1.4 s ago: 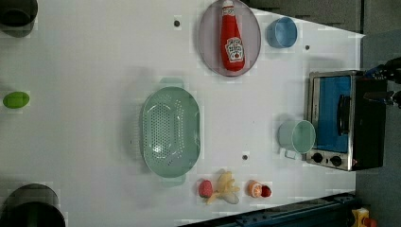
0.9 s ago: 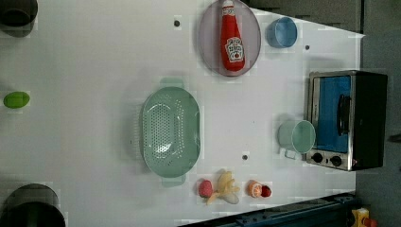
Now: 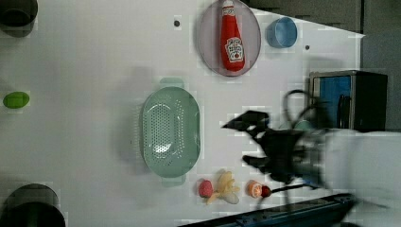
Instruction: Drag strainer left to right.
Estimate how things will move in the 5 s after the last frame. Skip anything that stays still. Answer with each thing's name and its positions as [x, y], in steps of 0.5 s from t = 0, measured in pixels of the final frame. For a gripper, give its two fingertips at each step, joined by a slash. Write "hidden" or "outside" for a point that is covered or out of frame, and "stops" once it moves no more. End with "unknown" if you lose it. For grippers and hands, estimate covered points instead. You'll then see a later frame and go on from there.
green oval strainer: [171, 132] [171, 132] [171, 132] [171, 132] [171, 132] [178, 131] [197, 127] [216, 123] [233, 120] [246, 121] [259, 123]
black robot gripper: [222, 127]/[242, 158] [201, 123]/[216, 155] [180, 120]/[190, 151] [169, 119]/[173, 149] [174, 114]/[178, 144] [184, 110]/[187, 140] [203, 108]/[207, 136] [222, 106]/[226, 133] [239, 105]/[242, 131] [250, 107]/[253, 132] [261, 108]/[264, 133]

